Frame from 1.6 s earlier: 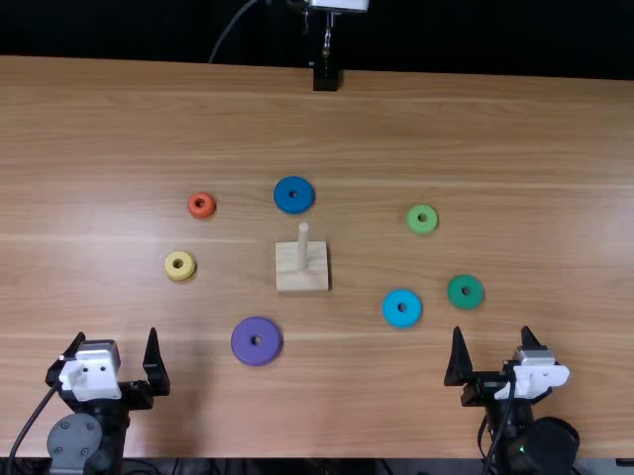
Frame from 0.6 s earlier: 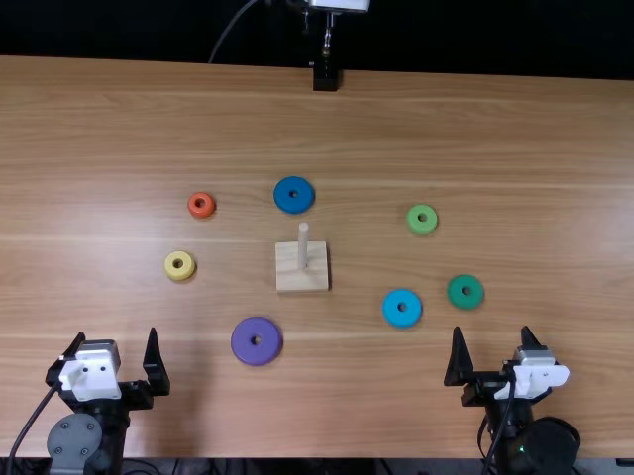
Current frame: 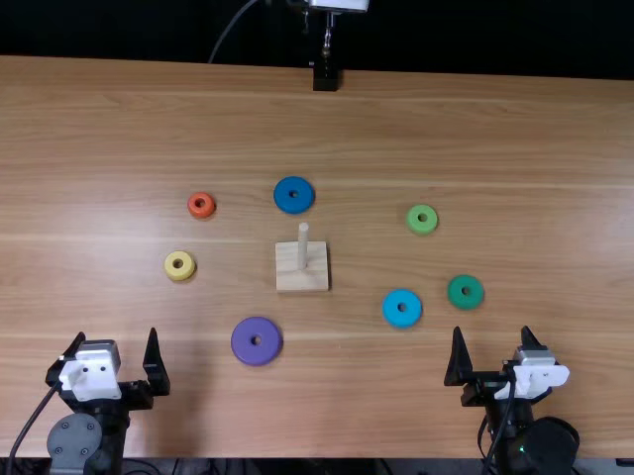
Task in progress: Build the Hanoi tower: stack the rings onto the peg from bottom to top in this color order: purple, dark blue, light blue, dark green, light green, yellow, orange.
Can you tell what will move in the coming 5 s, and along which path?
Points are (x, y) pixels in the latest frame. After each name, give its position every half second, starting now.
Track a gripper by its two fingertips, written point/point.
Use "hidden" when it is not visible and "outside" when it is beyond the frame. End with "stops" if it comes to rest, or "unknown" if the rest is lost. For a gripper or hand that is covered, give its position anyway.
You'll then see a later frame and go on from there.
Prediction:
robot's left gripper: (88, 335)/(154, 331) (76, 312)/(150, 312) (107, 293)/(177, 299) (168, 291)/(229, 322) (218, 288)/(269, 325) (223, 316)/(271, 353) (230, 331)/(276, 368) (245, 320)/(289, 356) (235, 335)/(279, 371) (234, 334)/(279, 369) (238, 329)/(282, 364)

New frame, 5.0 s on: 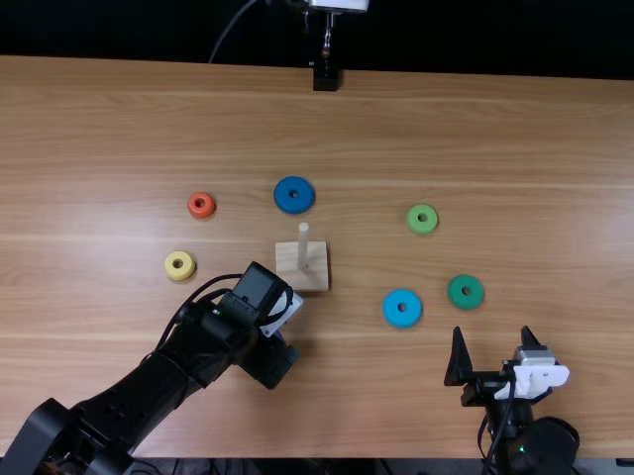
purple ring: (260, 338) (248, 333) (237, 327) (231, 315) (247, 275) (263, 242) (277, 236) (292, 230) (301, 227) (302, 244) (302, 262)
robot's left gripper: (238, 329)/(282, 364) (241, 331)/(279, 361) (218, 337)/(260, 363) (214, 288)/(263, 314) (226, 248)/(279, 273) (241, 222)/(294, 246) (264, 218)/(315, 241) (272, 206)/(324, 229) (280, 210)/(330, 233) (278, 212)/(331, 237) (280, 214)/(337, 241)

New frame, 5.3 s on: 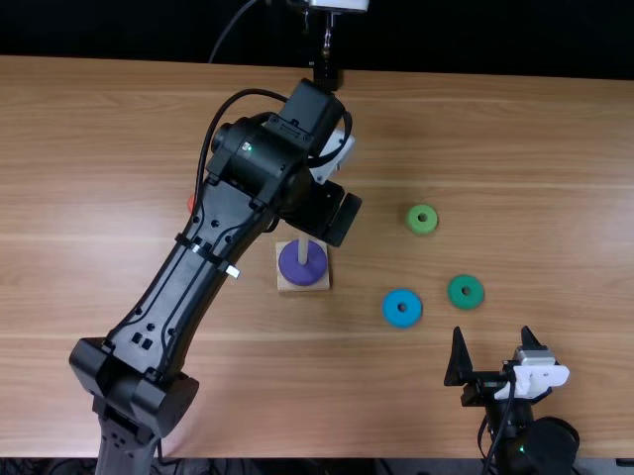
robot's left gripper: (282, 194)/(343, 221) (247, 175)/(307, 198) (260, 173)/(313, 194) (267, 173)/(319, 192) (273, 173)/(324, 192) (270, 181)/(320, 199) (266, 186)/(316, 204) (272, 188)/(309, 201) (265, 186)/(304, 200) (263, 160)/(307, 175) (261, 185)/(307, 198)

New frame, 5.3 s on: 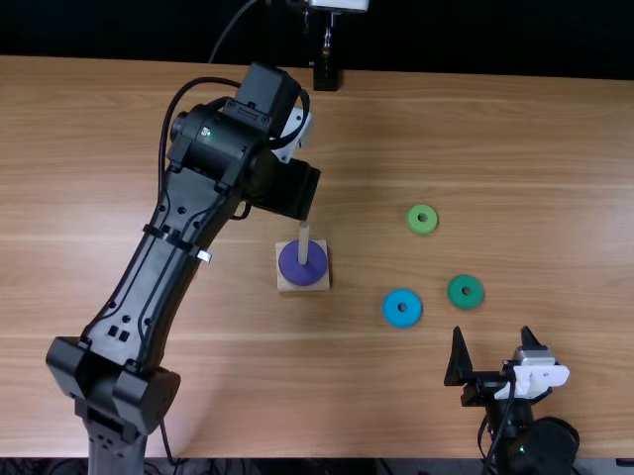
dark blue ring: hidden hidden (299, 232) (300, 244) (301, 259) (301, 264) stops
robot's left gripper: (262, 188)/(309, 201) (281, 211)/(327, 227) (278, 226)/(323, 241) (277, 228)/(329, 247) (265, 162)/(327, 181) (113, 164)/(191, 168) (80, 289)/(153, 288) (100, 320)/(167, 322) (101, 321)/(167, 323) (104, 336)/(168, 336) (104, 336)/(168, 336)

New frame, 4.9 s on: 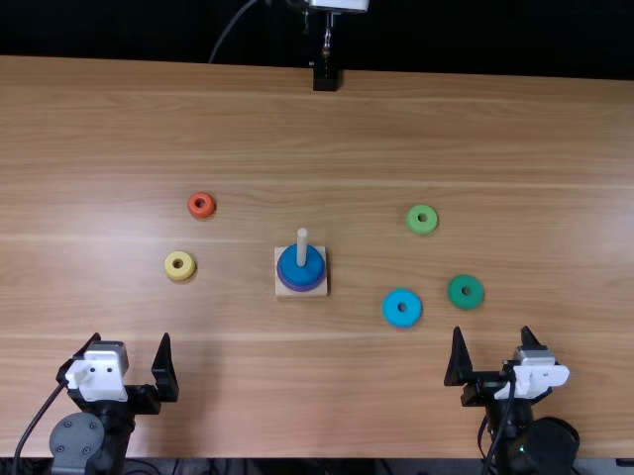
robot's right gripper: (456, 329)/(521, 327) (456, 329)/(521, 327) (481, 321)/(551, 323) (513, 251)/(595, 253) (413, 244)/(480, 231) (385, 261)/(445, 260) (372, 292)/(429, 289) (371, 311)/(427, 307) (368, 311)/(423, 307) (373, 302)/(419, 299) (382, 294)/(399, 292)

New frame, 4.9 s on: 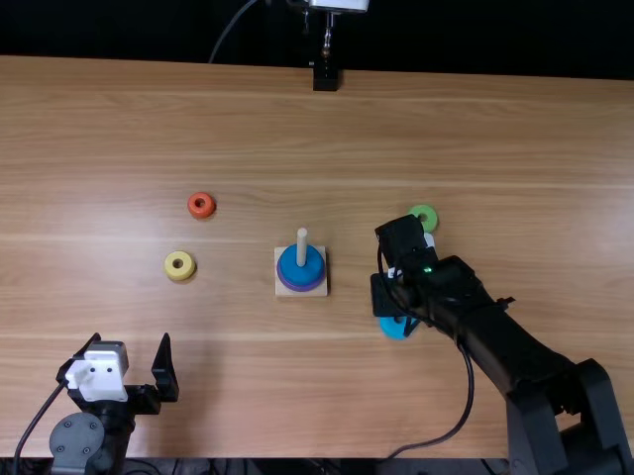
light blue ring: (398, 320) (398, 321) (398, 321) (394, 324) (386, 300) hidden hidden hidden hidden hidden hidden
robot's right gripper: (382, 293)/(401, 292) (371, 299)/(409, 297) (372, 317)/(422, 315) (374, 321)/(411, 319) (361, 300)/(401, 295) (340, 245)/(385, 236) (305, 226)/(350, 212) (289, 231)/(332, 216) (268, 231)/(311, 214) stops

